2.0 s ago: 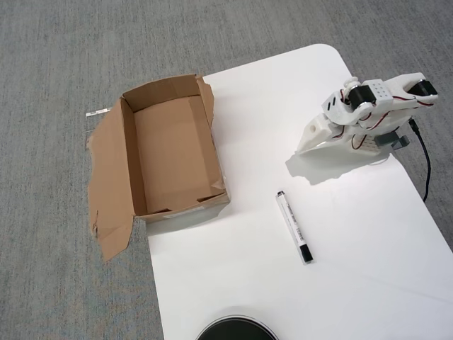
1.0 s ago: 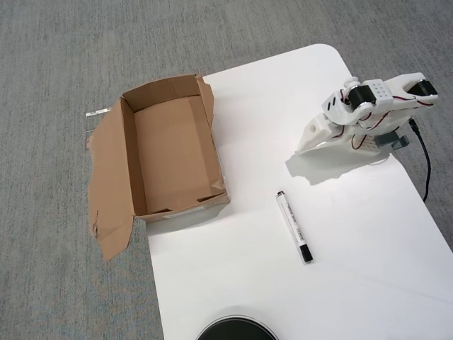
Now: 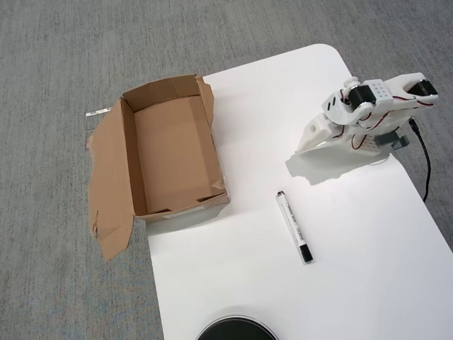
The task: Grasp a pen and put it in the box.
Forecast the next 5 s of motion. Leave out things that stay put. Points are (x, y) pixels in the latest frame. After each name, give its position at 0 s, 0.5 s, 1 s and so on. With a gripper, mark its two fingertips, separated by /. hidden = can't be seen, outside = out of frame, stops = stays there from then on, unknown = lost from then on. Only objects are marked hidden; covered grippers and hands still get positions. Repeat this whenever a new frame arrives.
gripper: (300, 149)/(300, 149) (300, 149)/(300, 149) (300, 149)/(300, 149) (300, 149)/(300, 149) (302, 155)/(302, 155) (304, 153)/(304, 153) (301, 141)/(301, 141) (305, 161)/(305, 161) (314, 181)/(315, 181) (312, 186)/(313, 185) (298, 208)/(306, 195)

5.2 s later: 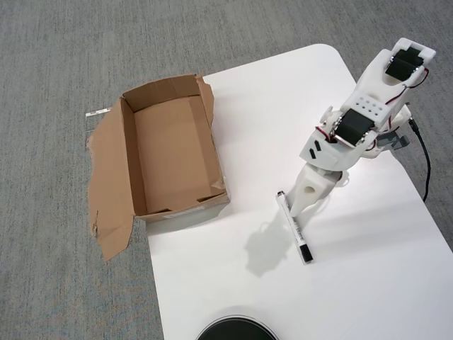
gripper: (291, 218)/(299, 205) (283, 226)/(291, 214) (288, 215)/(297, 202) (290, 213)/(299, 200) (291, 214)/(300, 201) (288, 217)/(297, 204) (281, 227)/(290, 214) (284, 229)/(292, 216) (286, 230)/(294, 217) (288, 230)/(289, 227) (285, 232)/(287, 229)

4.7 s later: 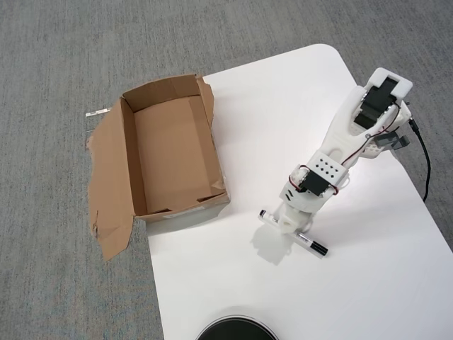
white marker pen with black cap: (293, 232) (291, 234) (289, 235) (247, 213) (205, 153) (197, 150) (188, 147) (179, 144) (178, 144) (187, 146) (190, 148)
gripper: (287, 230)/(289, 227) (283, 233)/(285, 230) (278, 233)/(280, 231) (234, 205)/(237, 204) (196, 143)/(199, 144) (174, 107)/(177, 109) (169, 120)/(173, 121) (173, 134)/(178, 136) (175, 138)/(180, 139) (175, 141)/(186, 143) (175, 141)/(187, 144)

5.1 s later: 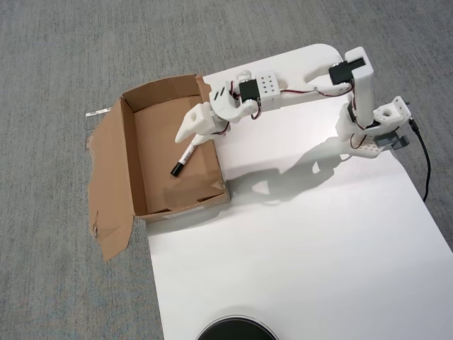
gripper: (175, 142)/(188, 145) (187, 155)/(198, 156) (205, 141)/(205, 141) (263, 130)/(263, 130) (299, 127)/(299, 127) (307, 134)/(307, 134) (296, 144)/(296, 144) (299, 153)/(299, 153) (301, 154)/(301, 154) stops

